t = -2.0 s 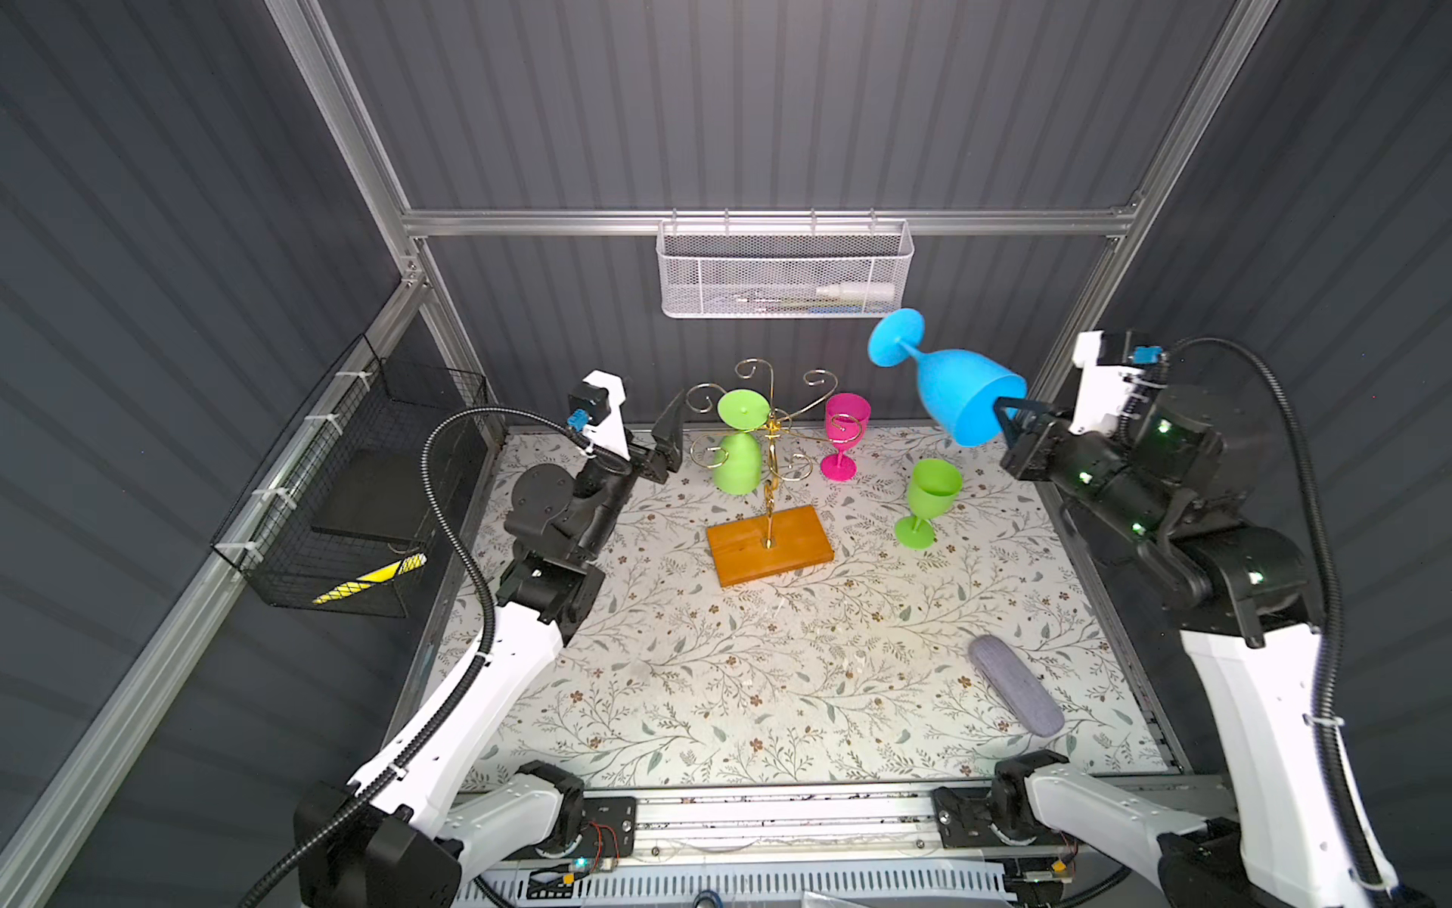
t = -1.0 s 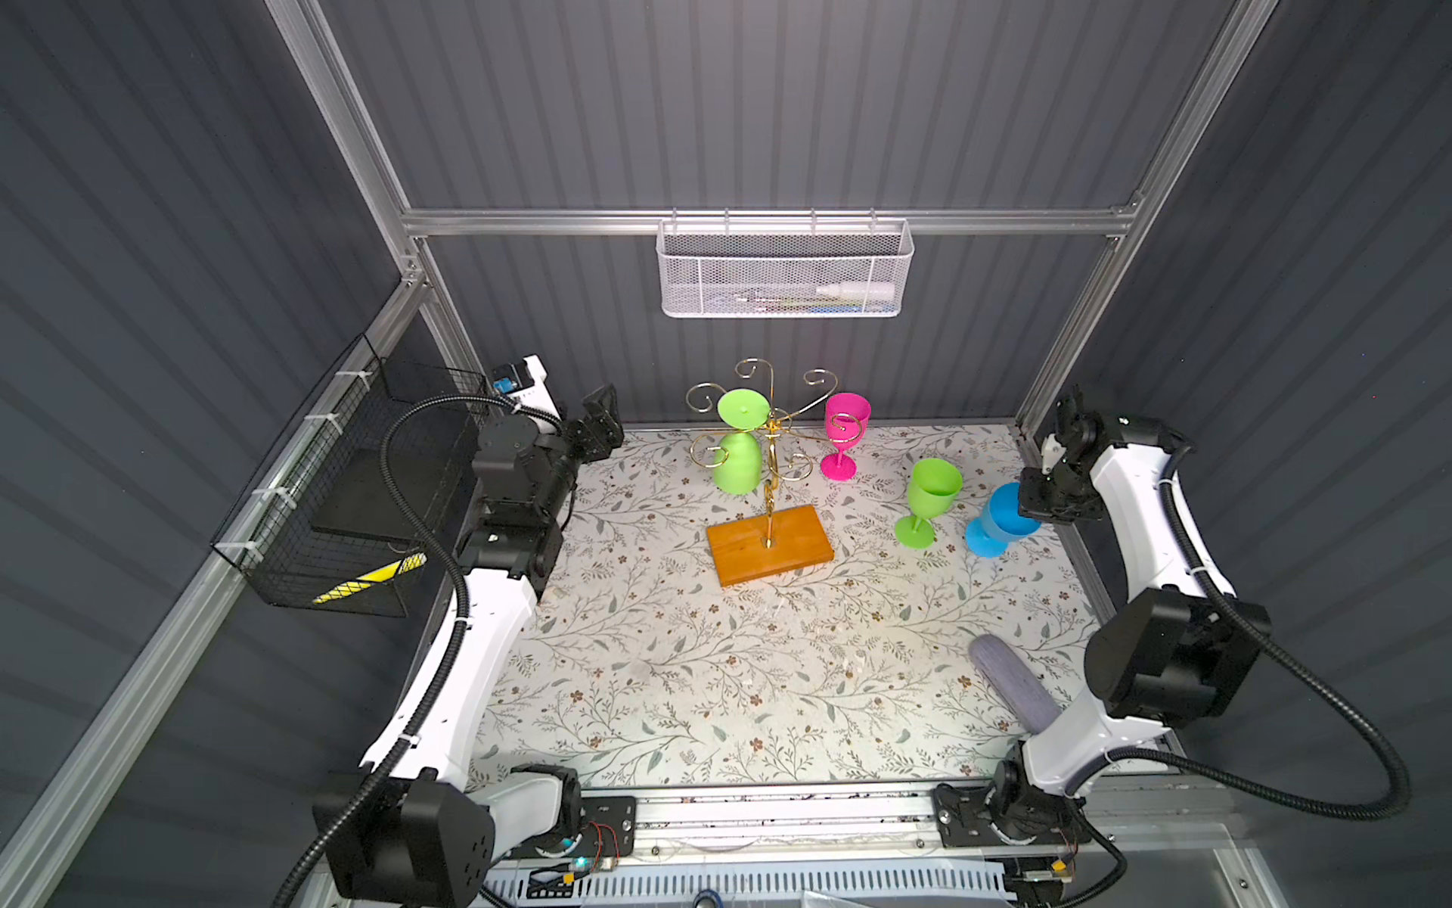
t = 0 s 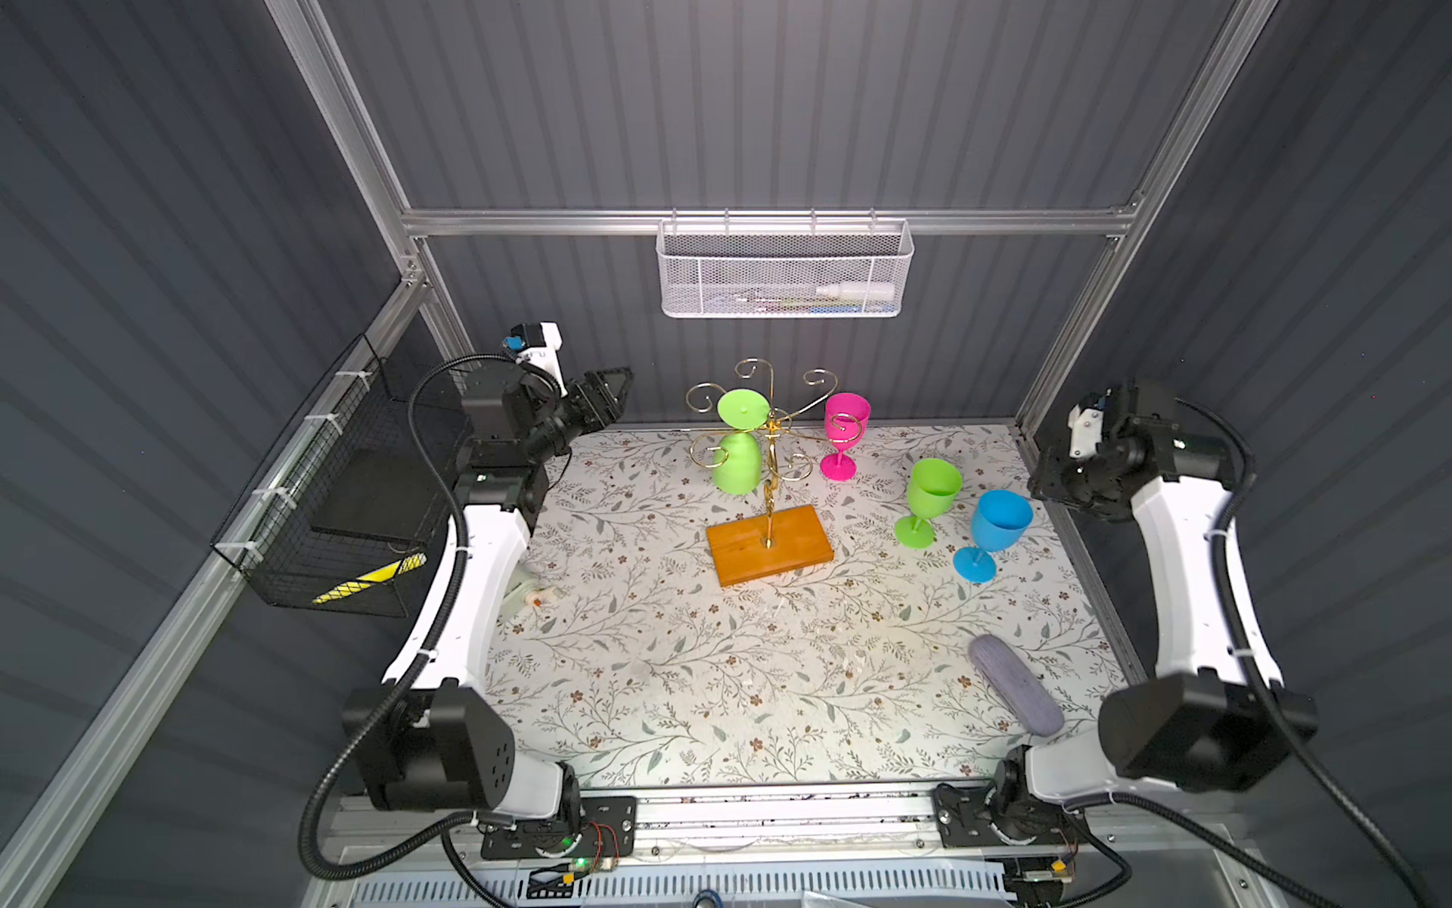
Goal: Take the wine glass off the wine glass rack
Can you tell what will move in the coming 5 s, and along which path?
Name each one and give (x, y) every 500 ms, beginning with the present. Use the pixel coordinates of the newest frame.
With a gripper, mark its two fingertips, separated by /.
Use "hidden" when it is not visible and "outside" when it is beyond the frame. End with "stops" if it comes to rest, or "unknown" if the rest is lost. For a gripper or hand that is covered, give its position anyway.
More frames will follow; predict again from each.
robot's left gripper: (605, 381)/(632, 372) (664, 404)/(678, 395) (703, 419)/(719, 410) (711, 421)/(728, 411) (722, 418)/(736, 410) (726, 417)/(736, 411) (732, 415)/(737, 412) (721, 411)/(725, 407) (707, 408)/(718, 396) (714, 413)/(728, 400) (723, 415)/(730, 409)
robot's right gripper: (1031, 479)/(1065, 488) (1013, 459)/(1056, 469) (999, 458)/(1043, 469) (995, 459)/(1039, 469) (991, 460)/(1035, 471) (989, 462)/(1033, 473) (987, 461)/(1031, 473) (984, 461)/(1028, 473) stops

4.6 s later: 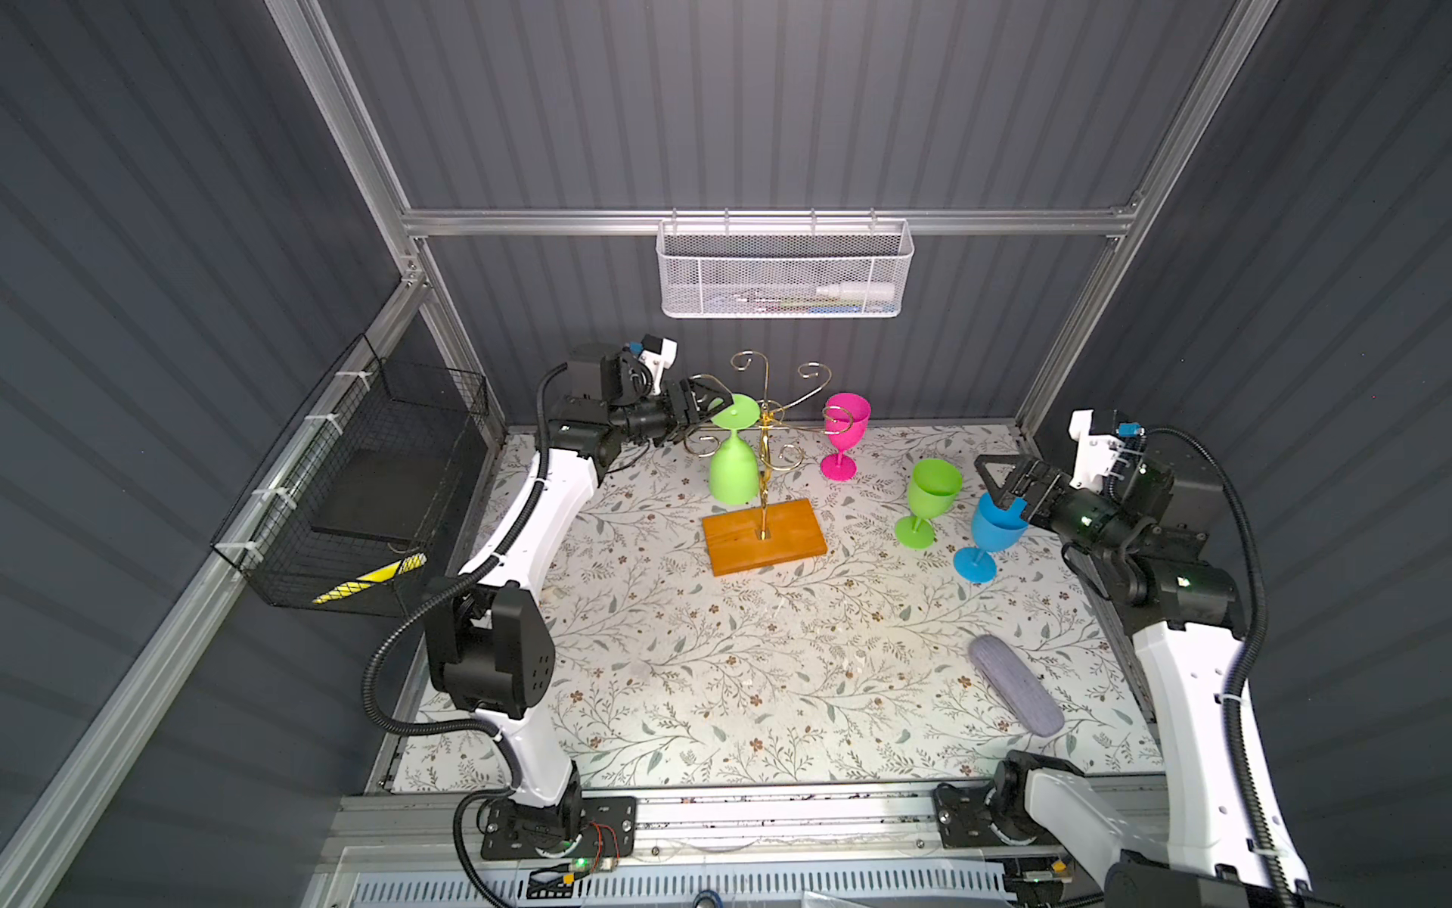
robot's left gripper: (718, 412)/(731, 399) (725, 414)/(730, 409) (725, 415)/(728, 411) (722, 415)/(725, 411) (719, 415)/(723, 410) (719, 415)/(722, 410) (710, 415)/(716, 407) (704, 416)/(713, 405) (701, 425)/(715, 409) (679, 405)/(697, 389) (663, 408)/(684, 391)
robot's right gripper: (978, 461)/(1020, 474) (975, 462)/(1018, 475) (973, 461)/(1015, 474) (879, 447)/(907, 455) (846, 424)/(860, 434) (837, 420)/(841, 425) stops

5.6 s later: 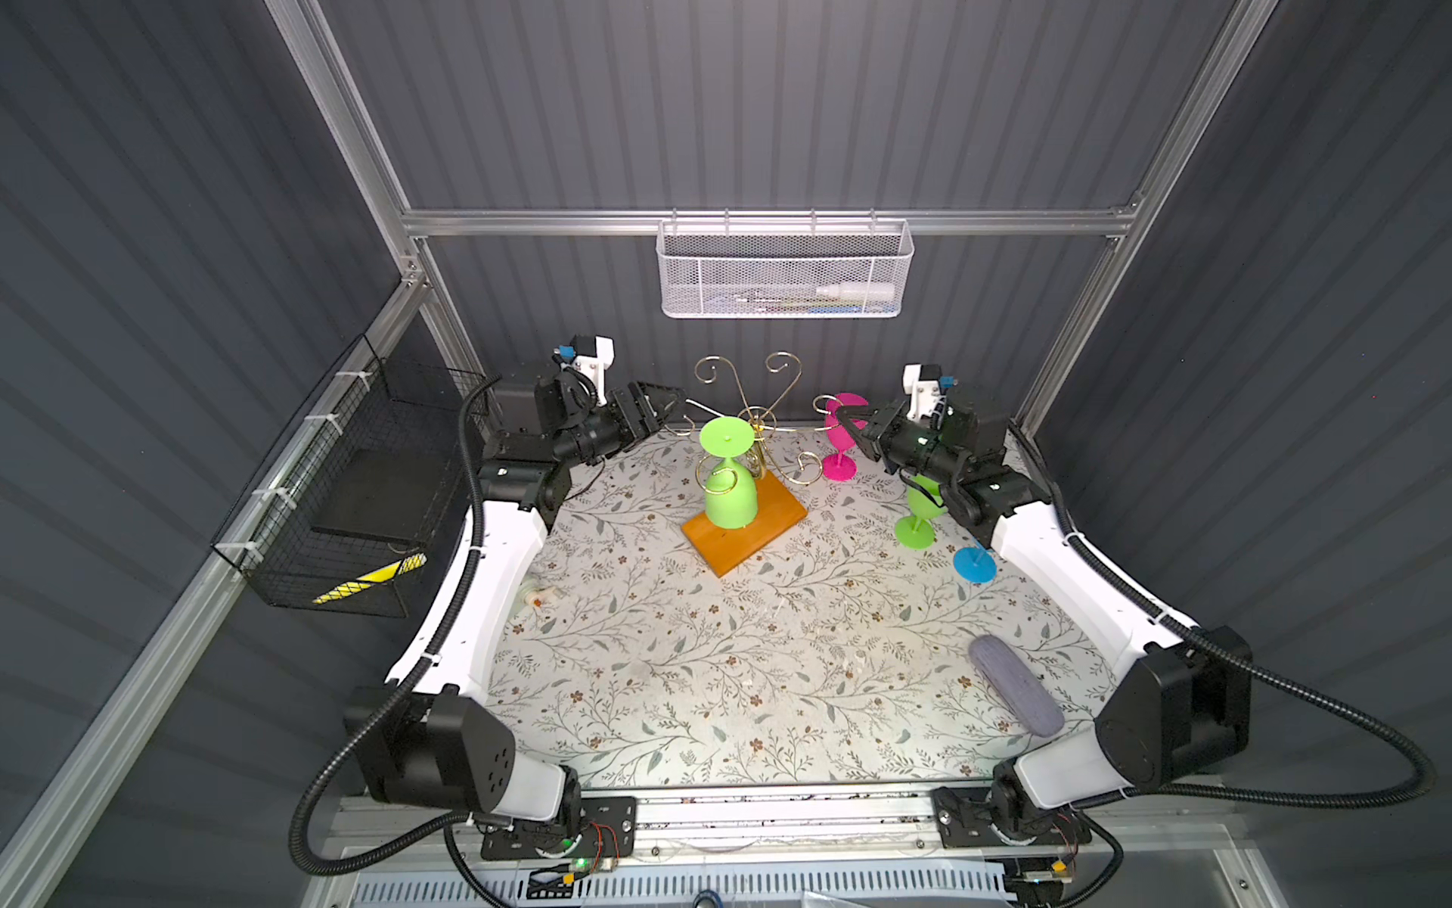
green wine glass: (731, 477) (728, 470) (727, 466) (726, 464) (729, 463) (732, 466) (723, 468) (729, 468) (728, 466) (720, 460) (709, 437)
robot's left gripper: (664, 409)/(684, 394) (664, 399)/(683, 384) (676, 420)/(692, 407) (703, 437)/(719, 424) (713, 424)/(722, 416) (715, 423)/(720, 418) (700, 420)/(704, 414) (690, 418)/(700, 406) (688, 409)/(699, 393) stops
robot's right gripper: (839, 410)/(840, 411) (841, 405)/(842, 407) (840, 401)/(840, 402) (840, 400)/(840, 402) (840, 400)/(840, 402) (841, 400)/(842, 401) (841, 400)/(842, 401) (841, 407)/(842, 408) (840, 406)/(840, 407) (827, 394)/(829, 397) (827, 351)/(833, 363)

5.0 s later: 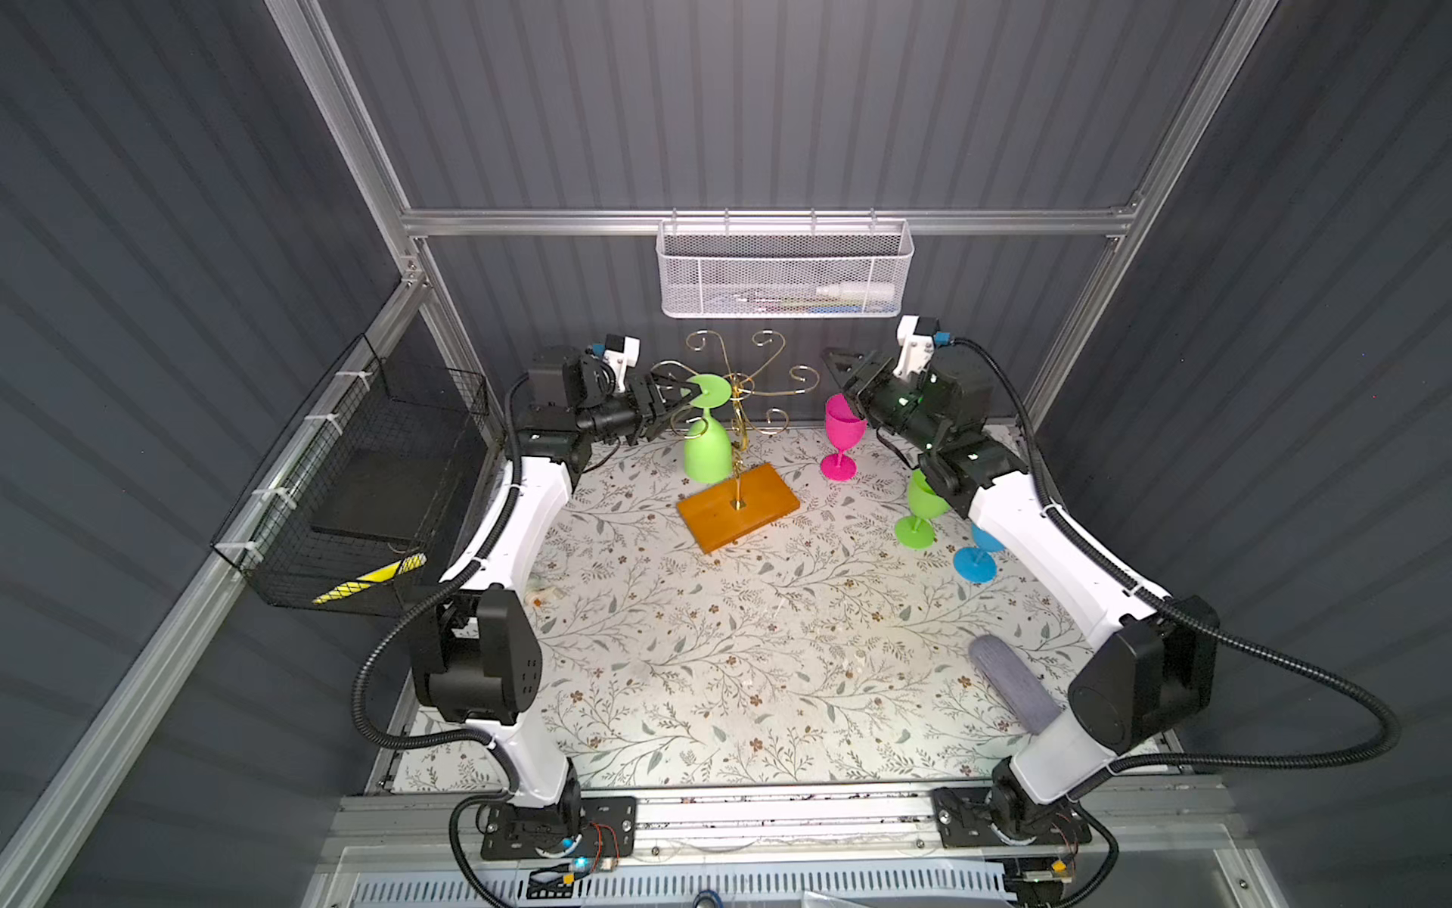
green wine glass: (708, 436) (676, 442) (645, 447) (619, 452) hidden (573, 474) (540, 488) (529, 489) (517, 490) (533, 484) (571, 490)
robot's left gripper: (689, 405)/(699, 389) (691, 403)/(699, 389) (677, 413)/(690, 399) (623, 425)/(650, 414) (624, 488)/(650, 473) (591, 471)/(622, 459) (525, 520)/(564, 506) (490, 530)/(535, 514) (491, 537)/(531, 521) (515, 526)/(551, 510) (561, 529)/(597, 516)
robot's right gripper: (826, 351)/(833, 363) (827, 378)/(839, 393) (855, 396)/(871, 410) (905, 423)/(933, 435) (921, 467)/(954, 479) (907, 475)/(938, 486) (889, 484)/(915, 494) stops

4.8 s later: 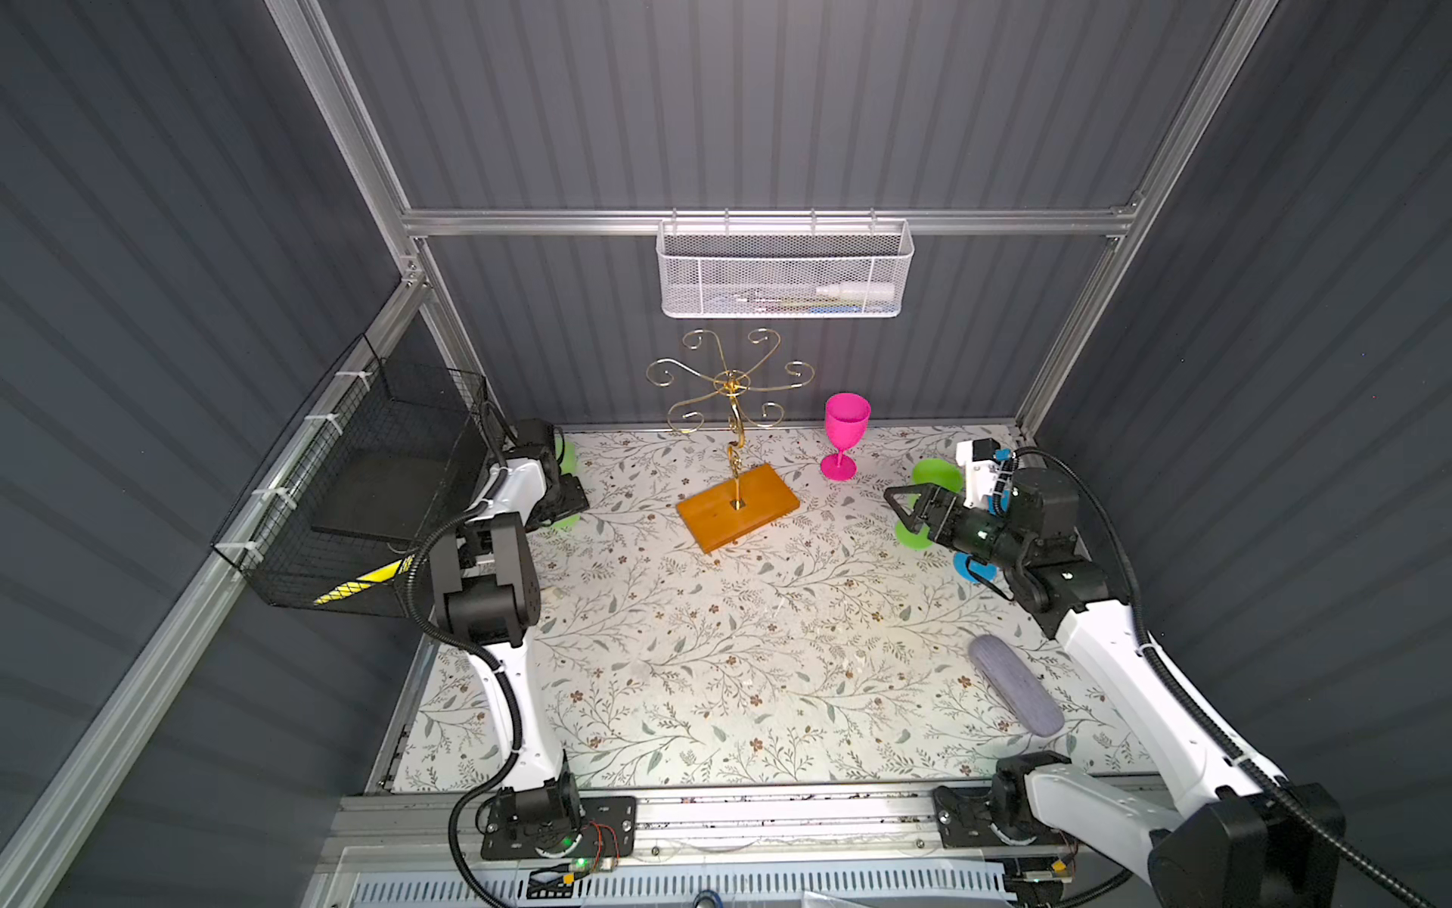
green wine glass: (554, 479) (597, 506) (626, 515) (667, 552) (701, 574) (731, 569) (755, 563) (753, 553) stops
robot's left gripper: (542, 522)/(578, 508) (573, 559)/(609, 543) (594, 563)/(628, 548) (630, 599)/(663, 588) (654, 619)/(684, 611) (698, 614)/(715, 613) (710, 612)/(710, 612) (684, 593)/(701, 592) (664, 558)/(689, 556) stops
robot's right gripper: (889, 491)/(917, 500) (889, 497)/(918, 506) (877, 507)/(906, 514) (872, 516)/(901, 522) (828, 534)/(847, 536) (812, 541)/(827, 544) (795, 553)/(812, 557) (790, 529)/(811, 533) (781, 512)/(801, 516) (764, 531)/(784, 534) (760, 540)/(769, 542)

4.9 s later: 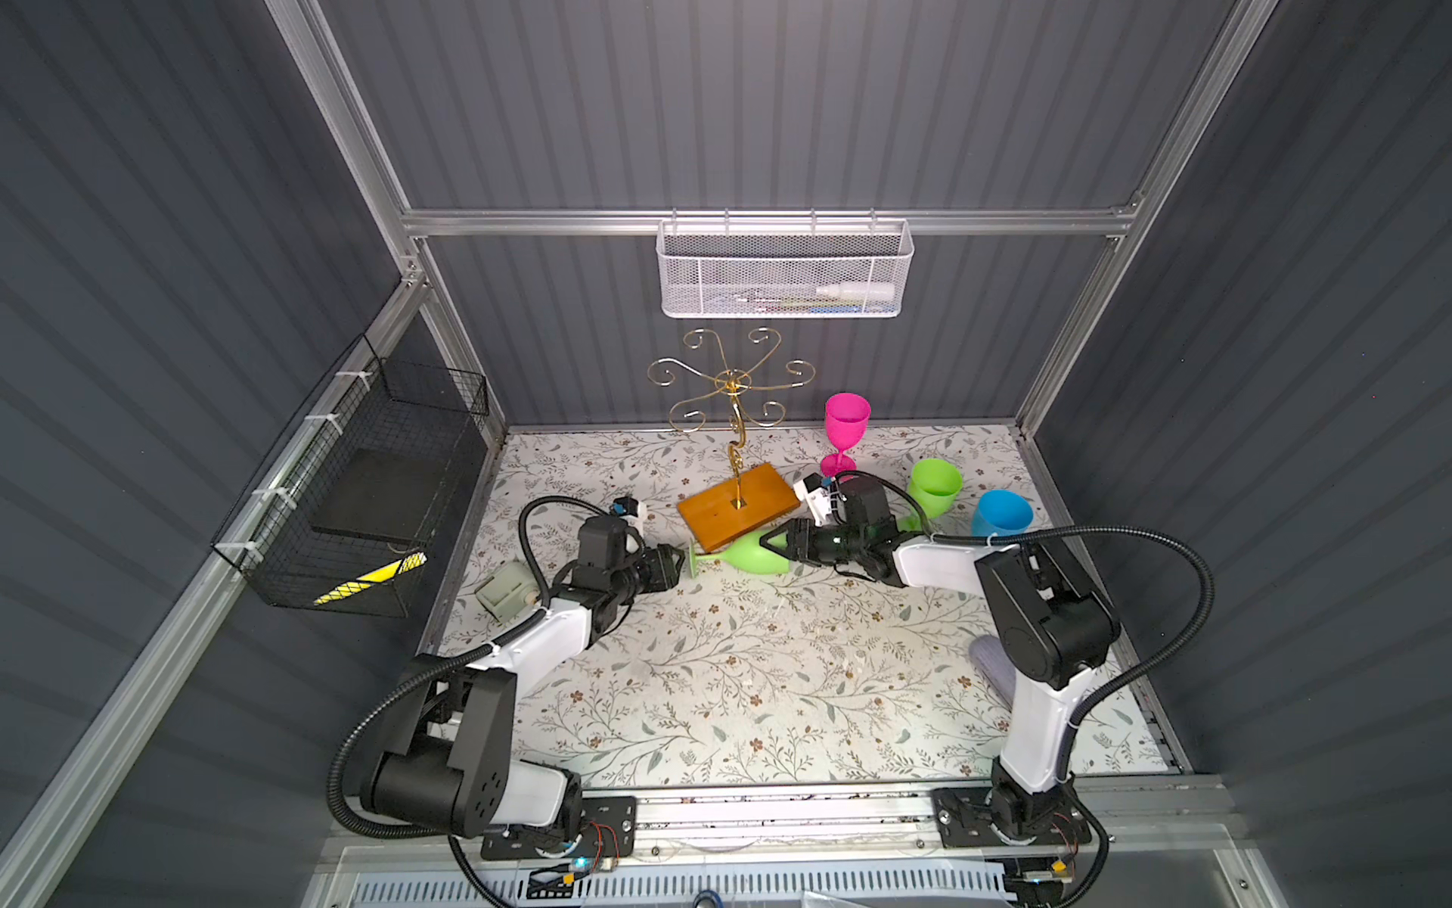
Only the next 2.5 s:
green wine glass: (744, 552) (735, 543) (785, 515) (832, 559) stops
robot's left gripper: (657, 559)/(684, 555) (642, 559)/(672, 554) (587, 532)/(628, 524) (571, 528)/(618, 522) (558, 525)/(610, 518) (543, 525)/(604, 518)
robot's right gripper: (762, 538)/(774, 541) (760, 532)/(760, 533) (800, 508)/(800, 508) (821, 566)/(822, 566) (817, 560)/(848, 545) (901, 540)/(963, 525)

